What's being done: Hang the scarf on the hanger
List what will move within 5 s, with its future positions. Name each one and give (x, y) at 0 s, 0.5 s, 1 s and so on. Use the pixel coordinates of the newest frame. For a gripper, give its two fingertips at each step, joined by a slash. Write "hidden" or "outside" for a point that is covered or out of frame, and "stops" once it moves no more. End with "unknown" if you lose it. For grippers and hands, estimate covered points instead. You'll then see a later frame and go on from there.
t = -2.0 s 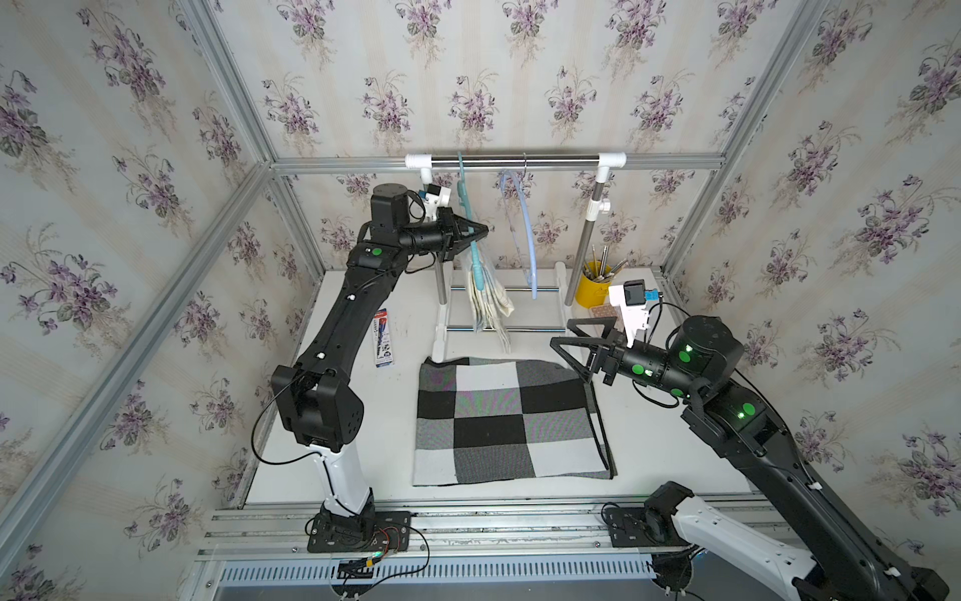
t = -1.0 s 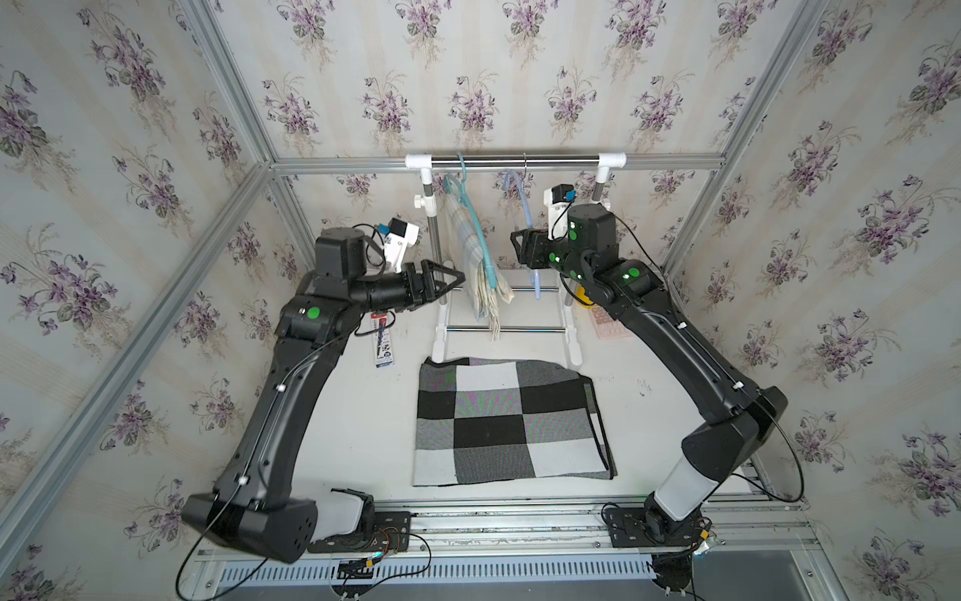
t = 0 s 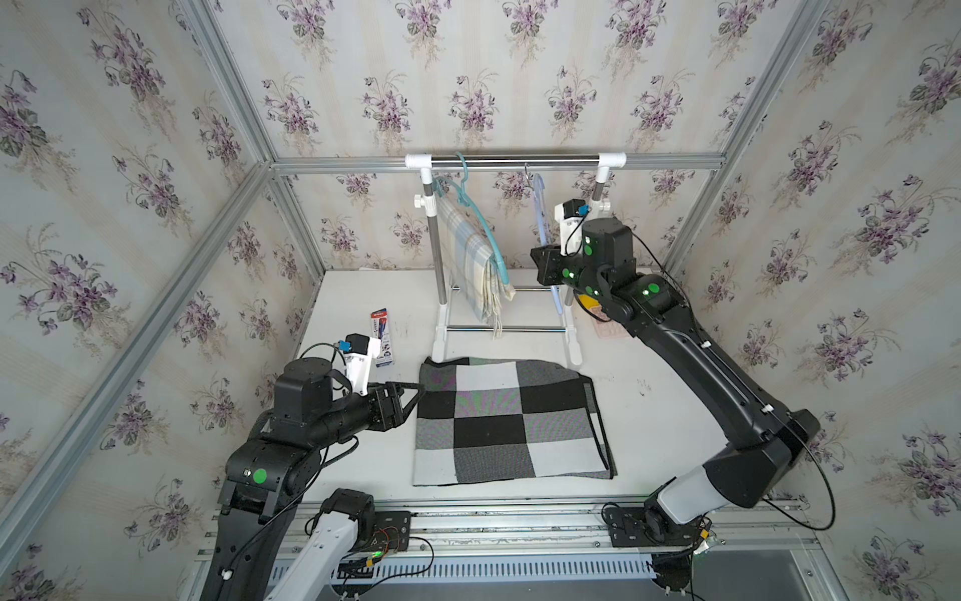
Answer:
black and grey checkered scarf: (510, 422) (510, 422) (510, 422) (510, 422) (510, 422) (510, 422) (510, 422) (510, 422) (527, 421) (540, 421) (542, 421)
light blue hanger: (547, 245) (544, 331) (541, 401) (542, 404) (555, 400) (549, 400) (517, 406) (504, 416) (506, 420) (512, 421) (514, 422)
robot's left gripper: (405, 388)/(424, 387) (414, 406)/(431, 405) (425, 435)/(438, 428) (416, 440)/(431, 431) (417, 437)/(432, 428) (415, 437)/(431, 428) (402, 439)/(420, 427) (423, 433)/(431, 427) (483, 402)/(484, 402) (522, 401)/(523, 401) (519, 404)/(531, 405)
robot's right gripper: (532, 252)/(536, 252) (556, 348)/(559, 347) (535, 416)/(536, 416) (531, 415)/(532, 415) (547, 423)/(555, 425) (550, 418)/(553, 418) (523, 422)/(525, 424) (506, 447)/(509, 447) (514, 442)/(517, 443) (514, 445)/(517, 446) (520, 449)/(523, 450)

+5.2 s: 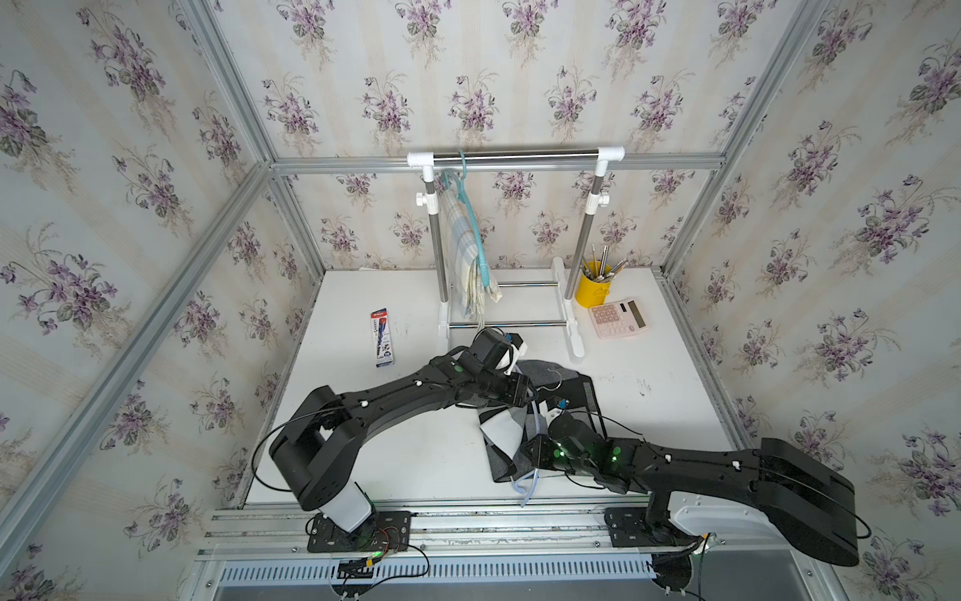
robot's left gripper: (519, 393)/(536, 396) (452, 419)/(475, 417) (481, 398)/(484, 396) (489, 389)/(491, 388) (487, 389)/(488, 389) (510, 384)/(513, 383) (495, 395)/(502, 396) (525, 429)/(526, 429) (514, 413)/(530, 415) (480, 408)/(499, 409) (462, 409)/(483, 406)
robot's right gripper: (522, 448)/(525, 449) (520, 448)/(524, 448) (520, 451)/(524, 452) (520, 450)/(524, 451) (519, 451)/(522, 452) (518, 450)/(522, 451) (517, 449)/(521, 449) (518, 449)/(522, 449) (523, 445)/(527, 445) (516, 443)/(529, 438) (501, 443)/(513, 434)

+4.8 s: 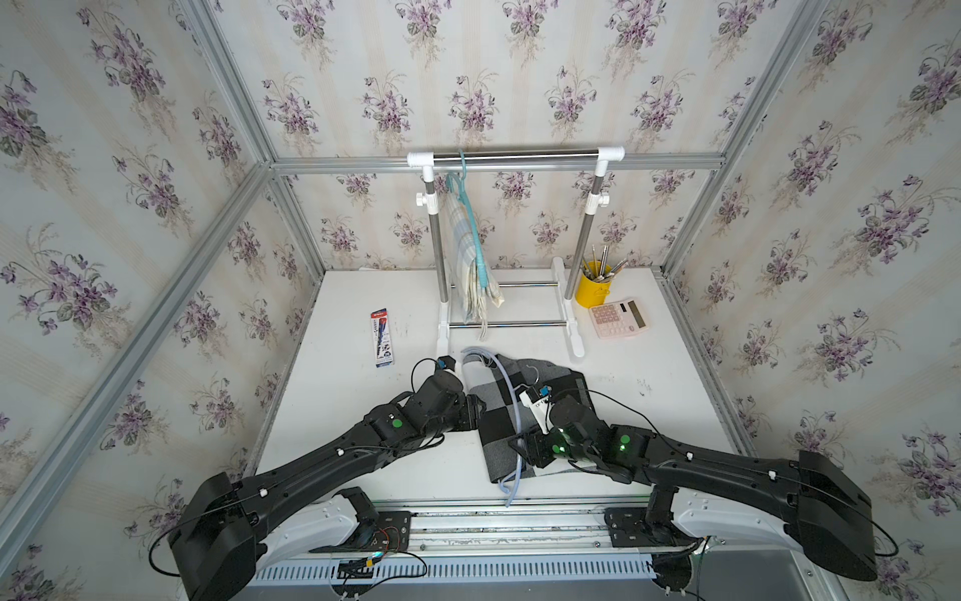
black and grey checkered scarf: (539, 419) (539, 419) (539, 419) (541, 418) (542, 418) (541, 418) (539, 418) (528, 421) (518, 425) (512, 427) (501, 416)
light blue hanger: (500, 421) (491, 421) (490, 422) (488, 421) (486, 421) (483, 423) (480, 424) (472, 424) (464, 424) (459, 423) (455, 404)
robot's left gripper: (464, 409)/(485, 407) (444, 400)/(471, 394) (455, 380)/(479, 373) (475, 367)/(500, 361) (483, 375)/(484, 374) (465, 386)/(465, 386) (460, 387)/(460, 387) (455, 384)/(456, 384) (451, 375)/(451, 375) (450, 376)/(450, 376) (448, 353)/(449, 353)
robot's right gripper: (508, 443)/(522, 435) (490, 446)/(501, 434) (482, 453)/(492, 440) (479, 455)/(489, 442) (477, 455)/(487, 441) (480, 441)/(495, 421) (528, 405)/(549, 404) (516, 413)/(531, 413) (503, 415)/(515, 419) (501, 421)/(504, 424) (501, 411)/(501, 411)

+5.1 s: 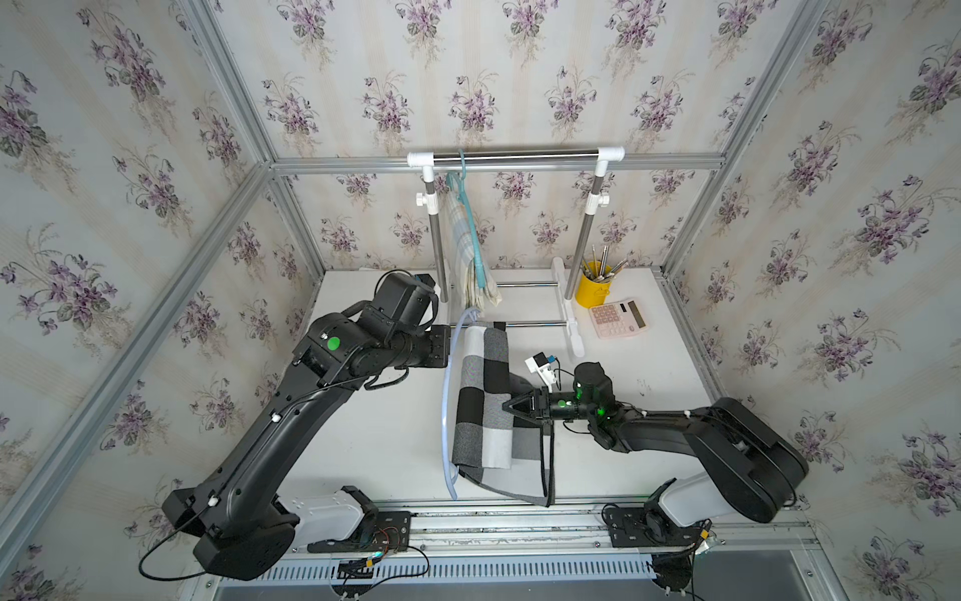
black and grey checkered scarf: (499, 413) (486, 412) (490, 412) (475, 407) (464, 388) (471, 388) (479, 386) (481, 402) (499, 422) (537, 391) (547, 341)
light blue hanger: (453, 400) (449, 391) (452, 385) (450, 380) (449, 378) (459, 374) (468, 370) (477, 390) (507, 408) (542, 361) (554, 296)
robot's left gripper: (445, 345)/(446, 345) (435, 330)/(436, 330) (439, 323)/(440, 323) (439, 321)/(439, 321) (441, 319)/(442, 319) (448, 316)/(448, 316) (458, 310)/(458, 310) (460, 318)/(467, 316) (433, 326)/(468, 327) (421, 350)/(456, 354) (413, 385)/(446, 390)
robot's right gripper: (503, 408)/(504, 408) (523, 432)/(524, 432) (526, 440)/(526, 440) (524, 444)/(525, 444) (516, 429)/(526, 434) (510, 426)/(512, 413) (467, 413)/(476, 396) (461, 420)/(463, 418) (505, 438)/(505, 437) (536, 390)/(537, 390) (545, 302)/(545, 304)

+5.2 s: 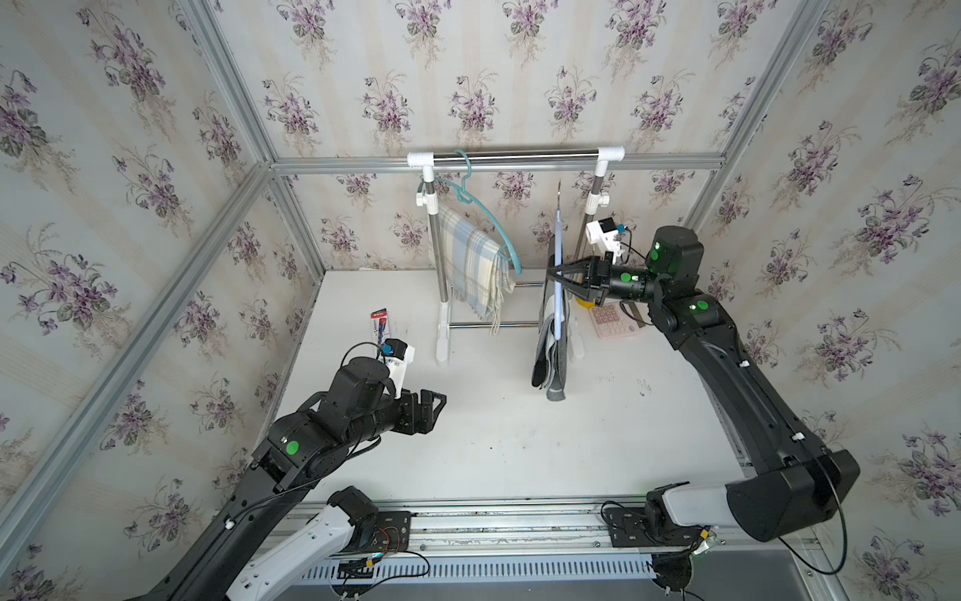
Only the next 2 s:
black and grey checkered scarf: (551, 320) (542, 274) (551, 273) (534, 264) (548, 260)
light blue hanger: (559, 270) (561, 227) (559, 233) (546, 231) (551, 227)
robot's left gripper: (412, 394)/(445, 399) (414, 409)/(445, 412) (412, 406)/(445, 407) (357, 381)/(395, 374) (333, 362)/(363, 350)
robot's right gripper: (549, 272)/(549, 274) (553, 224)/(552, 227) (561, 234)/(561, 250) (606, 362)/(638, 374) (620, 348)/(653, 357)

